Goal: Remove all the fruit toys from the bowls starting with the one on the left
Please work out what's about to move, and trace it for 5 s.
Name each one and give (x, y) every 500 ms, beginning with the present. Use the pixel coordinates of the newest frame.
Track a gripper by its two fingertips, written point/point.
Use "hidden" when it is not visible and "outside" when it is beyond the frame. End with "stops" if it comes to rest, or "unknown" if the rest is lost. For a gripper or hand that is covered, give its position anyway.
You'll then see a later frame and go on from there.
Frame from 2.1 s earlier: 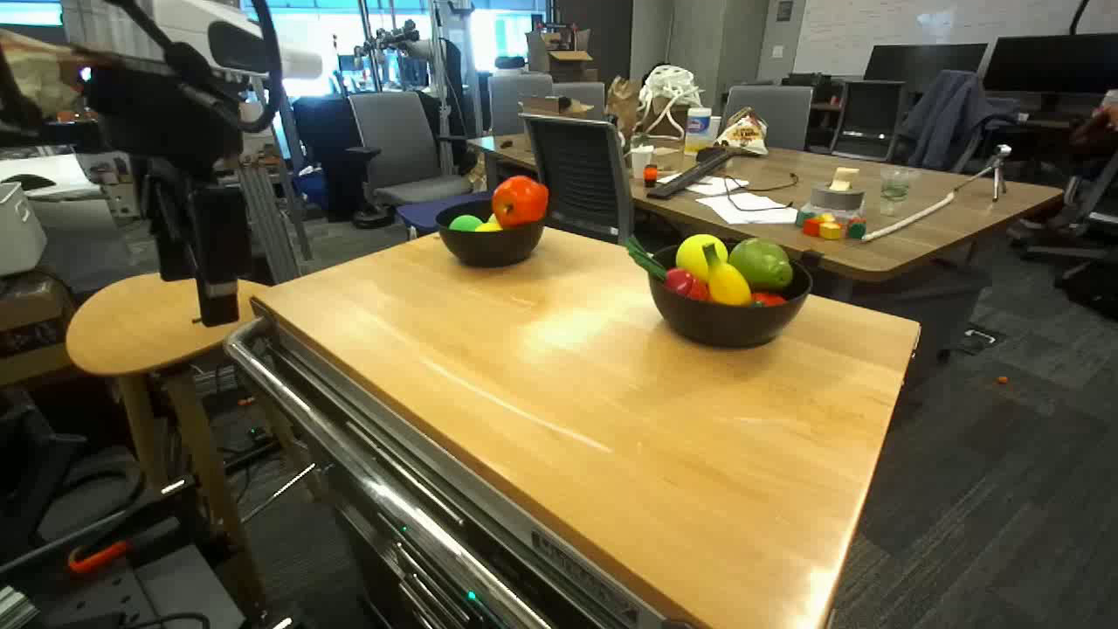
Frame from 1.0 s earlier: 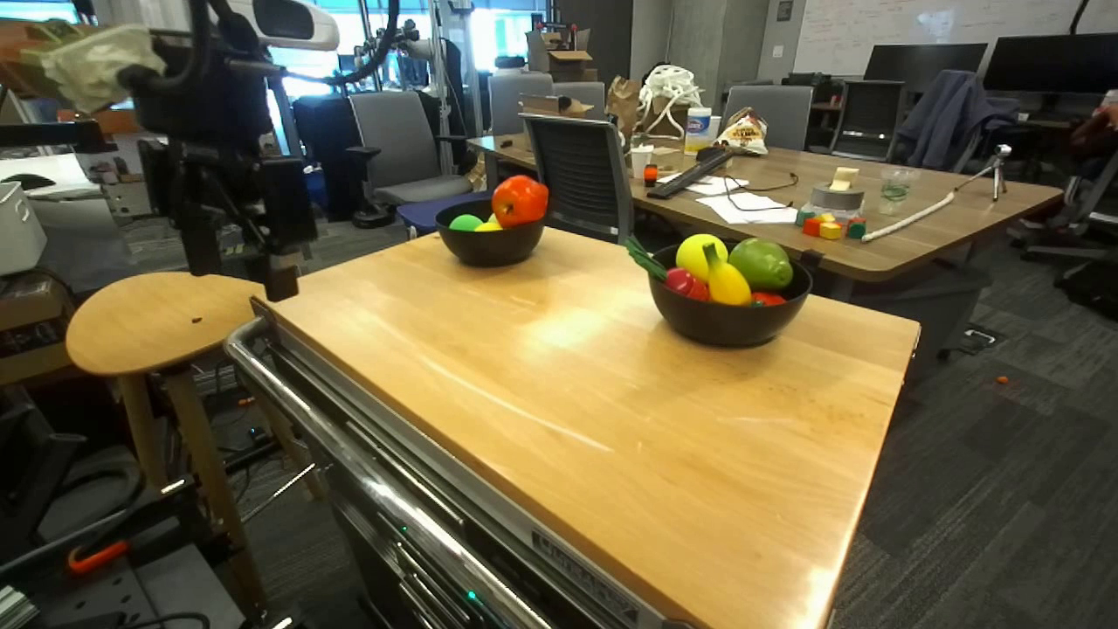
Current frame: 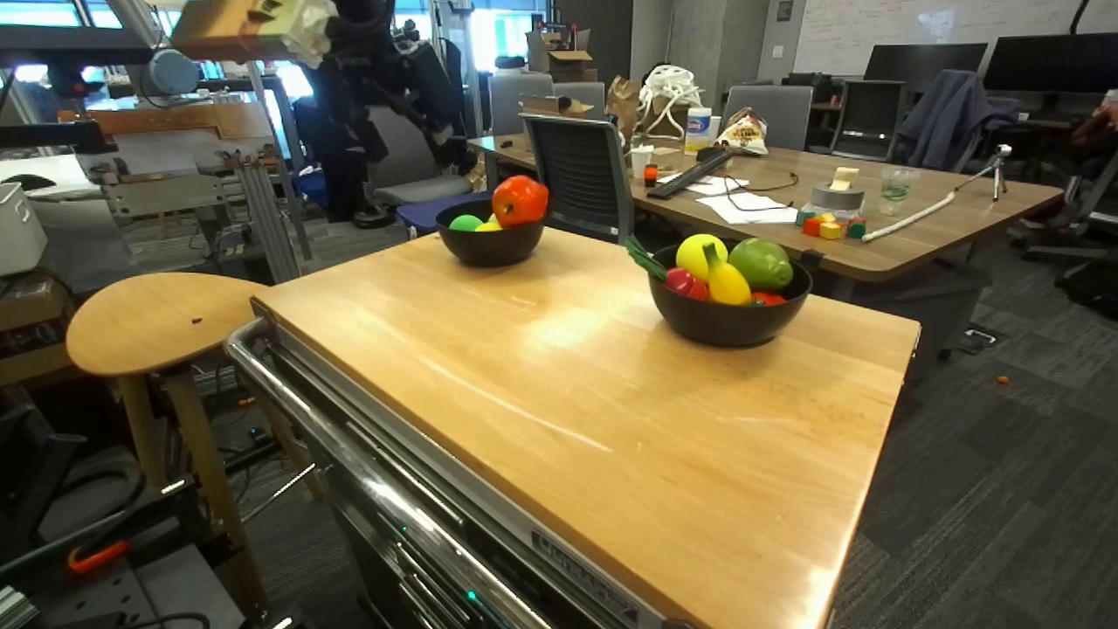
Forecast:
gripper: (447, 164)/(384, 160) (457, 194)/(396, 188) (434, 178)/(371, 169) (452, 171)/(388, 165) (538, 146)/(479, 150) (562, 166)/(507, 166) (558, 196)/(506, 191) (554, 208)/(505, 202) (525, 172)/(475, 163) (538, 170)/(491, 161) (538, 181)/(491, 172)

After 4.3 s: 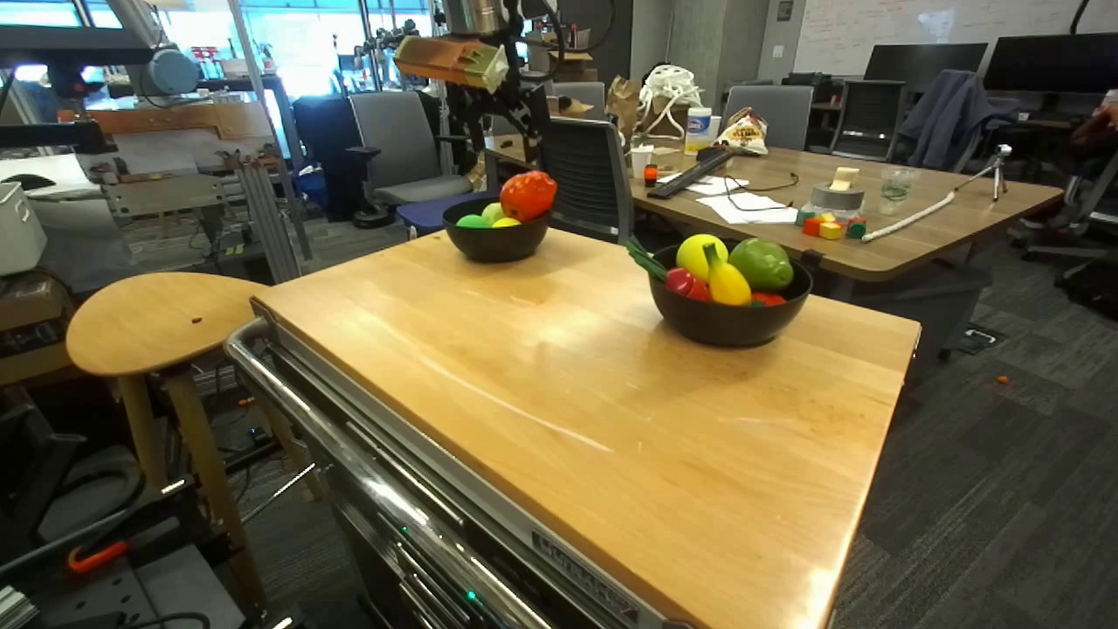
red tomato toy: (528, 196) (527, 196) (526, 197) (526, 198) (526, 199) (474, 198) (386, 205) (311, 249) (343, 247) (378, 261) (394, 269)
pale green round fruit toy: (501, 220) (501, 220) (501, 220) (506, 222) (512, 224) (520, 225) stops
gripper: (531, 160)/(483, 152) (536, 175)/(489, 167) (544, 192)/(497, 183) (556, 208)/(517, 202) (559, 208)/(519, 203) (499, 186)/(455, 186) (400, 212)/(353, 211) (319, 259)/(273, 253) (353, 257)/(317, 250) (385, 279)/(354, 265) (344, 269)/(312, 251)

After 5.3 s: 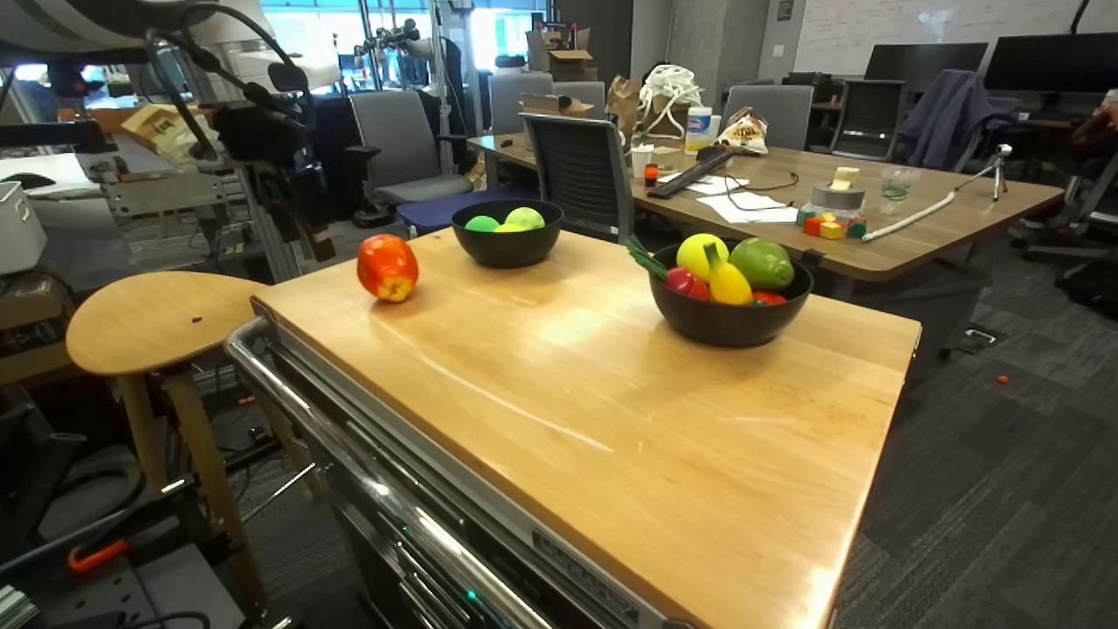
gripper: (327, 257)/(294, 242) (326, 259)/(293, 243) (326, 259)/(293, 243) (326, 259)/(293, 243) (326, 259)/(293, 243) (326, 258)/(291, 242) (361, 136)/(306, 124) (402, 78)/(348, 74) (472, 66)/(422, 62) (517, 142)/(474, 134) (524, 186)/(486, 175)

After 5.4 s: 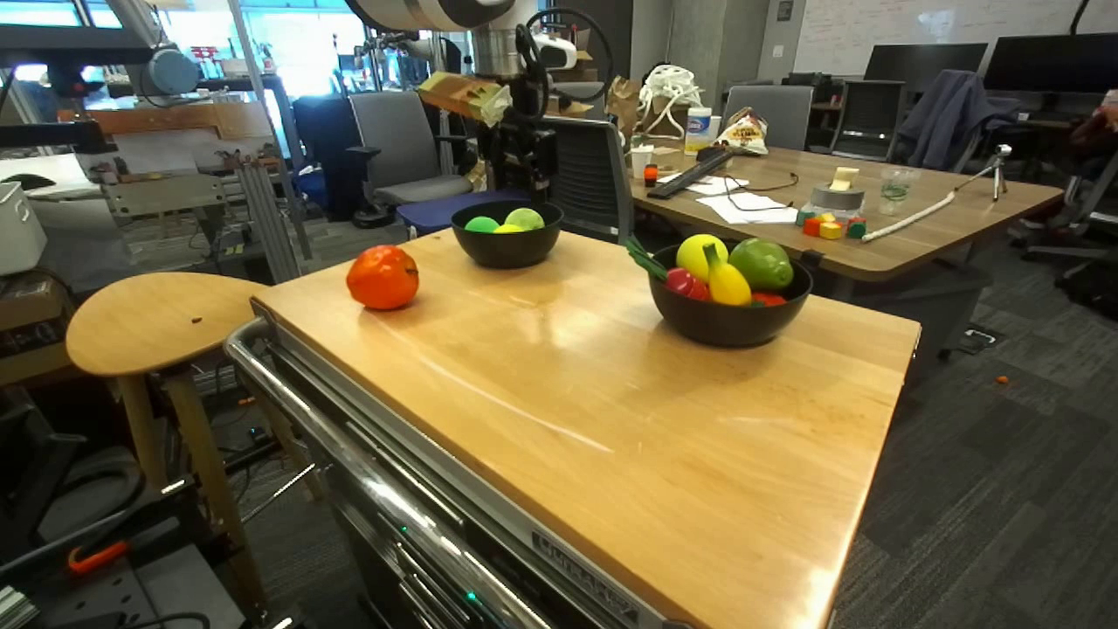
pale green round fruit toy: (524, 227) (528, 228) (538, 230) (531, 200) (503, 112) (522, 117) (562, 201) (557, 236) (552, 271) (549, 299) (550, 298)
bright green lime toy: (484, 232) (488, 232) (495, 232) (499, 231) (508, 229) (499, 229) stops
gripper: (538, 203)/(503, 191) (541, 224)/(512, 212) (548, 233)/(526, 225) (538, 221)/(525, 216) (506, 113)/(497, 112) (522, 122)/(516, 121) (563, 204)/(556, 201) (555, 276)/(549, 273) (566, 269)/(533, 260) (498, 158)/(451, 147) (505, 175)/(474, 164)

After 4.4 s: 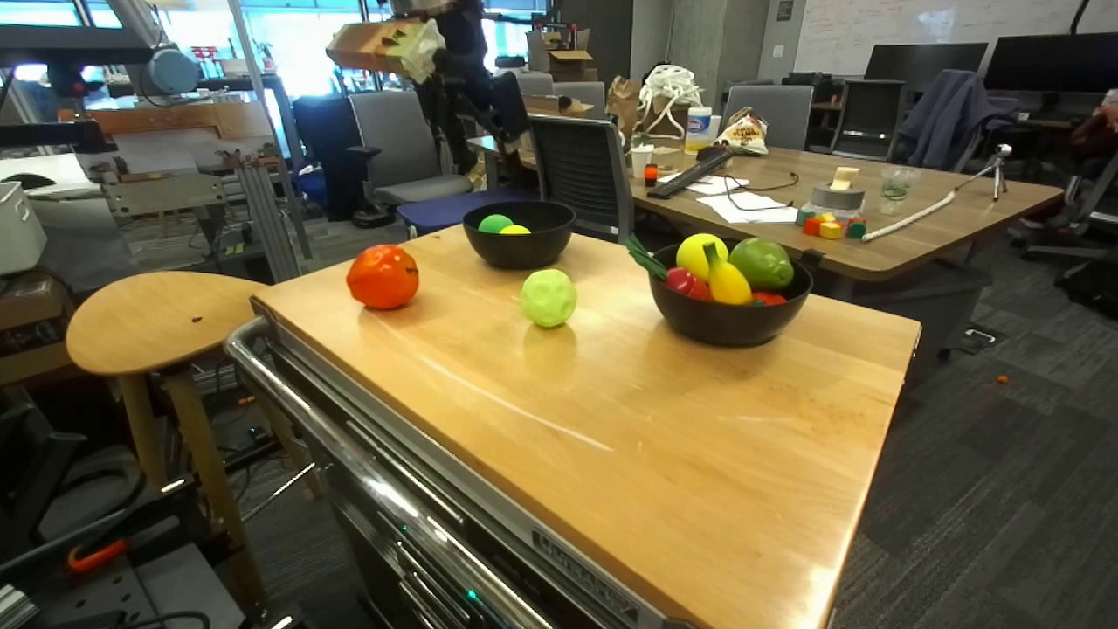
yellow lemon toy: (514, 241) (514, 241) (514, 241) (513, 242) (512, 243) (512, 231) (498, 191) (466, 160) (459, 218) (468, 278) (472, 313)
gripper: (512, 171)/(464, 161) (501, 169)/(464, 156) (530, 191)/(496, 178) (540, 231)/(512, 218) (538, 251)/(512, 238) (536, 245)/(522, 237) (522, 187)/(507, 178) (488, 153)/(472, 146) (492, 228)/(476, 220) (504, 282)/(487, 273) (511, 279)/(479, 263)

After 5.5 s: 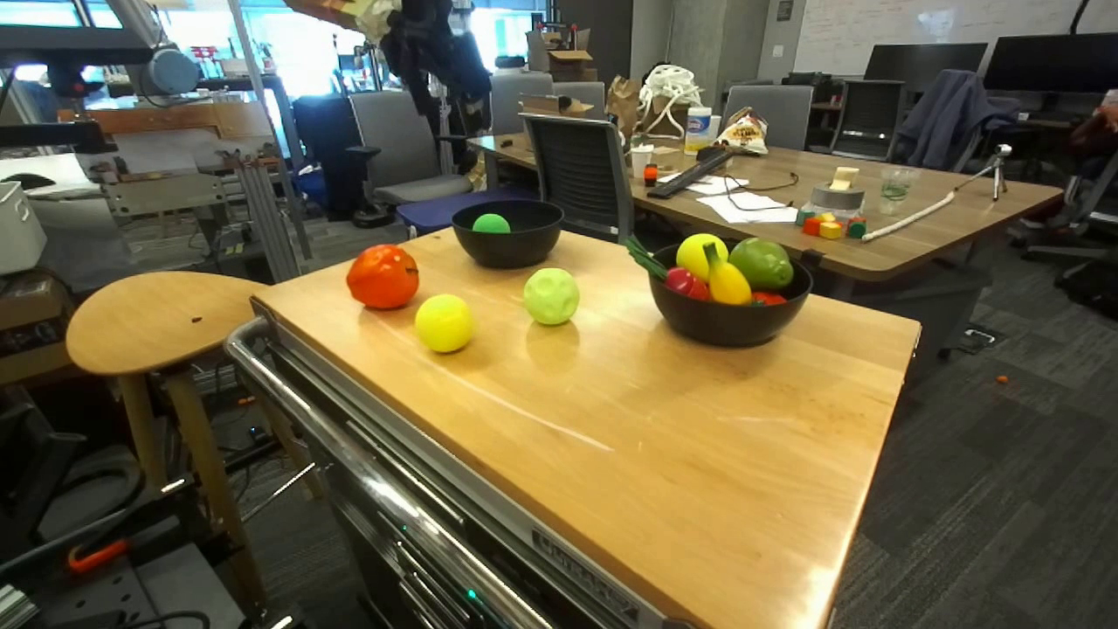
bright green lime toy: (491, 231) (491, 231) (491, 231) (491, 231) (489, 231) (486, 232) (483, 228) (479, 194) (476, 153) (498, 140) (540, 199)
gripper: (475, 131)/(430, 115) (506, 156)/(481, 141) (523, 200)/(502, 183) (520, 225)/(504, 208) (514, 236)/(499, 221) (509, 246)/(487, 223) (508, 255)/(487, 235) (506, 246)/(494, 234) (493, 166)/(478, 154) (539, 157)/(521, 144) (574, 249)/(554, 233)

